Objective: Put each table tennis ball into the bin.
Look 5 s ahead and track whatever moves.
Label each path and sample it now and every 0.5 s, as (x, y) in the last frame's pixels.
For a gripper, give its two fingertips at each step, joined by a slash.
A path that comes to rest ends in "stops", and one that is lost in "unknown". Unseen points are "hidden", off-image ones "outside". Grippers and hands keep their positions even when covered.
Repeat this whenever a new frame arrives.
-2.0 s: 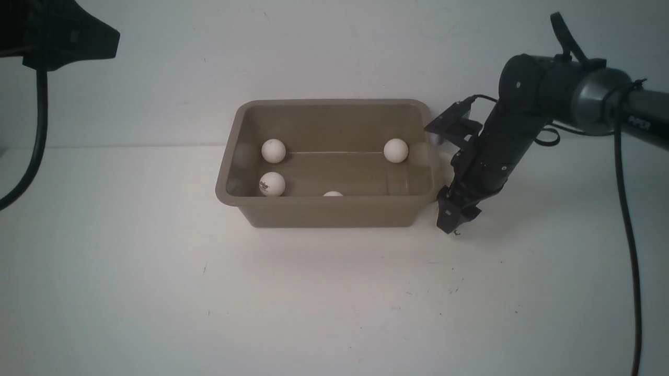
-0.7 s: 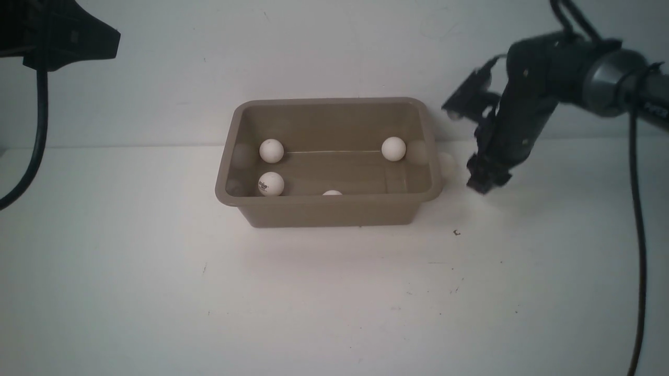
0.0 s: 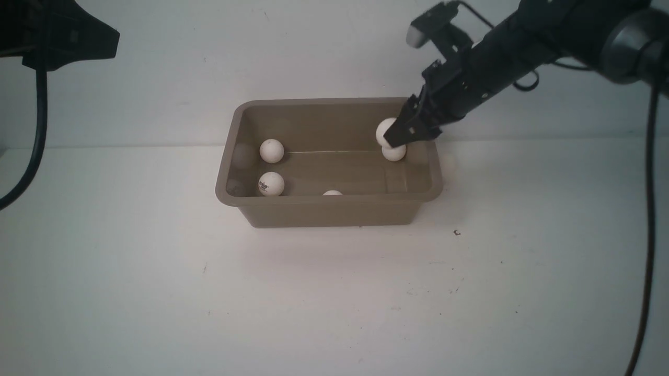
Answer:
white table tennis ball: (390, 133) (368, 142) (346, 152) (332, 155) (331, 155) (340, 154) (361, 153) stops
white table tennis ball: (444, 165) (444, 165) (444, 165) (444, 165) (444, 165) (444, 165) (444, 165) (444, 165) (445, 162) (449, 134) (425, 123)
robot's right gripper: (391, 138)/(403, 127) (374, 131)/(394, 113) (457, 72)/(476, 51) (493, 90)/(504, 65) (466, 156)/(475, 135) (443, 167)/(453, 143) (444, 167)/(455, 143) (440, 168)/(450, 149) (442, 161)/(450, 149) (445, 150)/(454, 137) (434, 100)/(440, 85)

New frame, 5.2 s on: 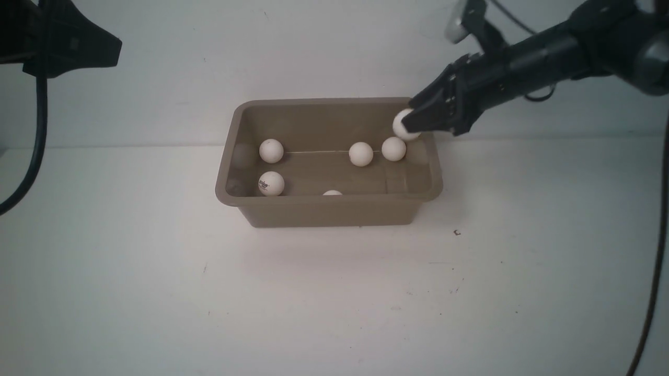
white table tennis ball: (408, 124) (382, 166) (363, 174) (354, 169) stops
robot's left gripper: (74, 39)/(114, 51) (75, 40)/(114, 52) (78, 42)/(117, 54) (90, 28)/(128, 39) (91, 27)/(129, 38) (107, 21)/(143, 30) (116, 24)/(151, 33) (120, 21)/(154, 30) (124, 19)/(157, 28) (124, 19)/(158, 27) (133, 6)/(166, 13)
robot's right gripper: (404, 125)/(408, 112) (372, 144)/(381, 121) outside outside outside outside outside outside outside outside outside

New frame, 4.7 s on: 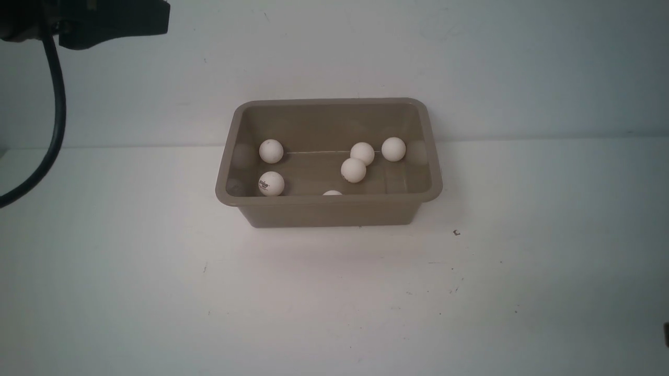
robot's left gripper: (130, 12)/(164, 19) (134, 6)/(166, 14) (134, 6)/(167, 14) outside/(172, 4) outside/(172, 3) outside/(173, 3) outside/(173, 3) outside/(173, 2) outside outside (69, 65)/(120, 80)
robot's right gripper: outside (633, 296)/(659, 281) (634, 299)/(658, 286) (635, 327)/(659, 310) (644, 355)/(665, 336) (642, 375)/(661, 356) (627, 330)/(650, 317) (629, 323)/(653, 311) (627, 328)/(651, 317) (626, 330)/(650, 318) (625, 334)/(648, 322)

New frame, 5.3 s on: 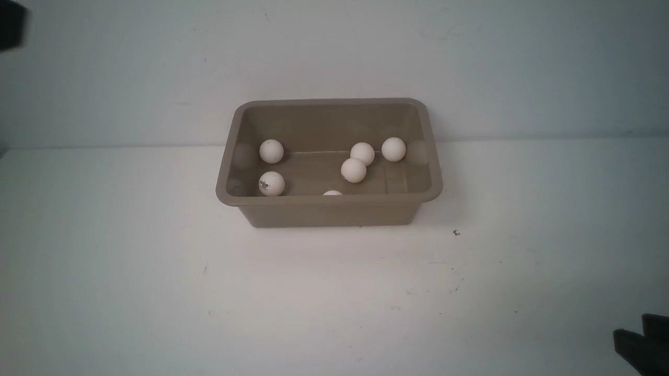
robot's left gripper: outside outside/(43, 266) (109, 368)/outside outside outside stops
robot's right gripper: (622, 341)/(645, 328) (616, 361)/(637, 348) (613, 373)/(634, 359) (613, 373)/(634, 359) (613, 373)/(634, 359) (613, 373)/(634, 359) (613, 373)/(634, 359) (613, 373)/(634, 359) outside outside outside

